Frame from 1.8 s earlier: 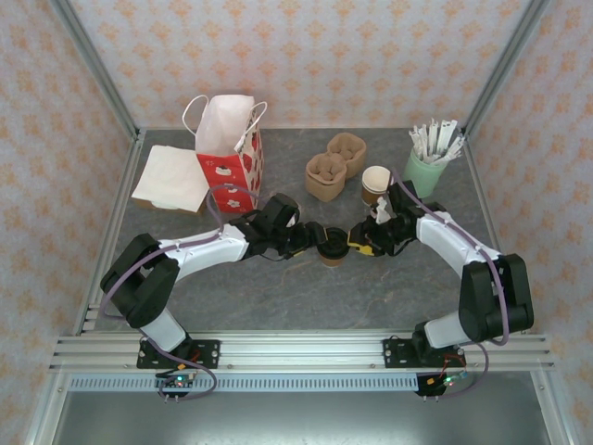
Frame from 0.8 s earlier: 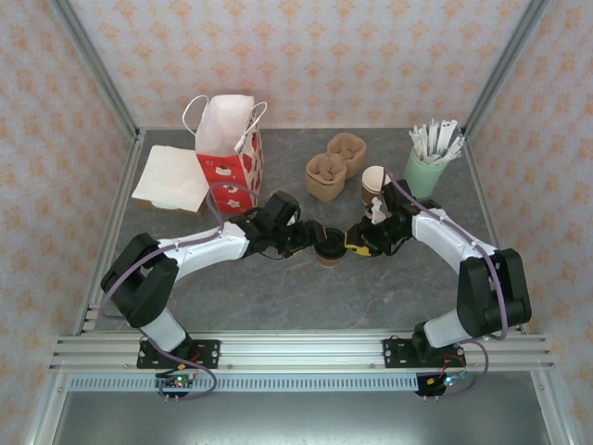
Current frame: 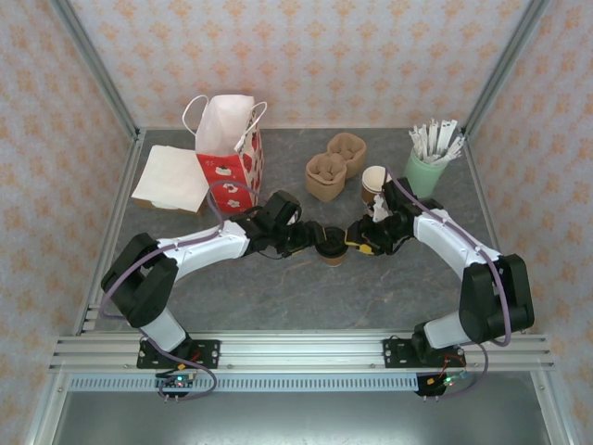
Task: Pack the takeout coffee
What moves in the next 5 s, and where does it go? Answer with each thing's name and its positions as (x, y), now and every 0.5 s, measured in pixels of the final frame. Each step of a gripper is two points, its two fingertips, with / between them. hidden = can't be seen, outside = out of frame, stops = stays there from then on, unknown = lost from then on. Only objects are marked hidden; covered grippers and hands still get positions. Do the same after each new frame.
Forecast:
robot's left gripper: (304, 247)/(322, 240) (308, 247)/(327, 239) (309, 248)/(329, 242) (312, 239)/(334, 232) (299, 242)/(318, 234) (305, 245)/(320, 238) (306, 251)/(320, 244) stops

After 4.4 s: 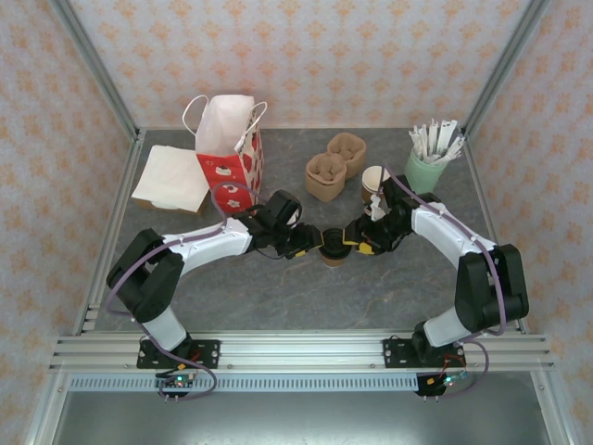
robot's left gripper: (307, 251)/(320, 245) (307, 251)/(321, 245) (308, 252)/(323, 247) (305, 252)/(324, 245) (302, 252)/(325, 244) (302, 253)/(325, 244) (297, 242)/(322, 231) (264, 208)/(290, 196) (181, 153)/(212, 138) (164, 146)/(194, 130) (174, 145)/(202, 131)
robot's right gripper: (345, 244)/(357, 251) (344, 242)/(356, 249) (343, 236)/(359, 246) (353, 228)/(374, 238) (352, 230)/(374, 239) (346, 239)/(368, 247) (345, 239)/(366, 248) (349, 217)/(371, 225) (376, 193)/(402, 201) (391, 186)/(425, 196) (379, 198)/(411, 207)

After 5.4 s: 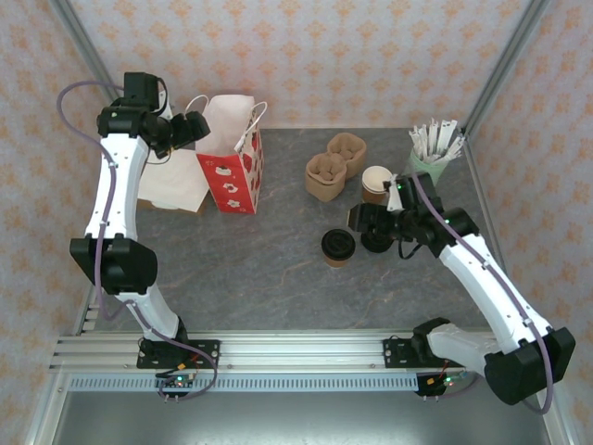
red and white paper bag: (231, 155) (231, 155) (227, 150) (239, 185) (254, 211) (261, 223) stops
robot's left gripper: (177, 146)/(203, 132) (198, 145)/(204, 142) (198, 149)/(198, 149) (207, 190)/(207, 190) (224, 218)/(225, 218) (221, 224)/(239, 218) (215, 213)/(245, 204) (167, 191)/(202, 180) stops
robot's right gripper: (354, 219)/(385, 225) (349, 229)/(381, 234) (354, 227)/(388, 231) (352, 208)/(386, 208) (347, 195)/(382, 194) (354, 191)/(388, 189) (348, 174)/(382, 169) (336, 152)/(363, 140) (329, 165)/(348, 154) (327, 168)/(344, 158) (313, 179)/(326, 168)

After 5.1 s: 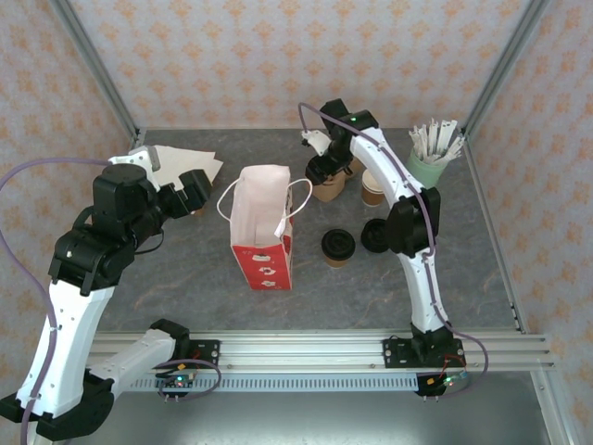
stack of brown pulp cup carriers: (335, 168) (335, 168) (335, 168) (334, 172) (335, 180) (338, 179) (333, 179) (330, 183) stops
robot's left gripper: (165, 189)/(202, 176) (165, 189)/(202, 177) (166, 191)/(203, 178) (166, 191)/(203, 178) (167, 190)/(205, 178) (170, 190)/(207, 177) (172, 190)/(209, 178) (181, 173)/(210, 152) (231, 142)/(249, 131) (279, 175)/(298, 168) (290, 185)/(310, 180)
robot's right gripper: (312, 181)/(325, 171) (316, 182)/(323, 177) (318, 179)/(321, 176) (325, 166)/(326, 165) (333, 157)/(334, 156) (336, 152)/(336, 152) (334, 153)/(334, 153) (332, 156)/(332, 156) stops

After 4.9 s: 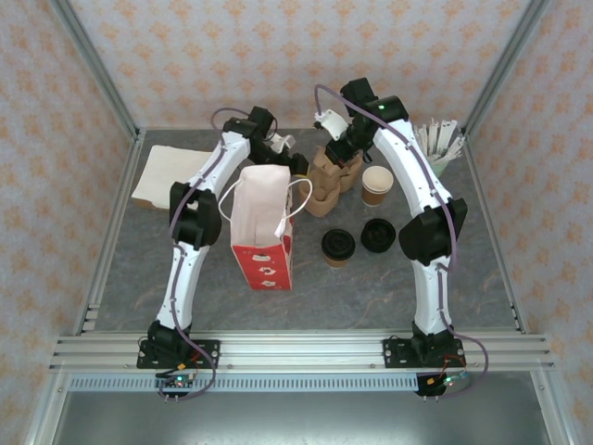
brown pulp cup carrier: (333, 170) (332, 170) (333, 164) (336, 151) (339, 139) (340, 136) (336, 138) (332, 138) (332, 136) (333, 136) (321, 135)
robot's left gripper: (287, 183)/(307, 177) (291, 191)/(310, 187) (289, 192)/(308, 188) (288, 192)/(308, 189) (285, 176)/(307, 170) (227, 119)/(251, 105) (248, 133)/(266, 114) (289, 147)/(306, 127) (313, 139)/(321, 132) (314, 138)/(315, 137) (307, 141)/(308, 141)
robot's right gripper: (330, 158)/(330, 158) (329, 157)/(329, 157) (332, 152)/(332, 152) (335, 139)/(335, 139) (346, 132)/(346, 132) (358, 130)/(358, 130) (341, 164)/(341, 164) (335, 167)/(335, 167) (334, 165)/(334, 165) (334, 166)/(334, 166) (327, 187)/(339, 165)

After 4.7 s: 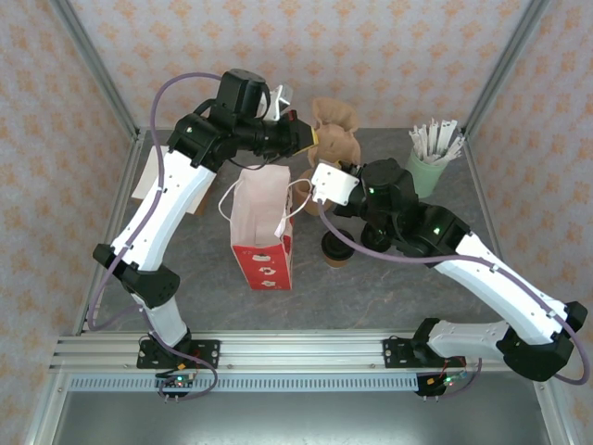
brown pulp cup carrier: (335, 136) (311, 134) (294, 134) (299, 139) (305, 144) (309, 149) (312, 149) (314, 138) (289, 151) (258, 171) (263, 177)
robot's left gripper: (314, 140)/(314, 140) (297, 140)/(297, 140) (274, 148)/(274, 148) (281, 160)/(281, 160) (289, 163)/(289, 163) (291, 165)/(291, 165) (289, 164)/(295, 167) (213, 148)/(244, 153) (208, 194)/(234, 190) (225, 196)/(229, 195) (229, 196)/(229, 196)
robot's right gripper: (332, 172)/(335, 167) (326, 199)/(349, 159) (346, 188)/(379, 151) (328, 180)/(345, 141) (307, 172)/(315, 142) (304, 164)/(310, 141) (307, 160)/(312, 141) (313, 148)/(321, 129) (277, 154)/(284, 135) (259, 174)/(265, 158) (257, 186)/(263, 171)

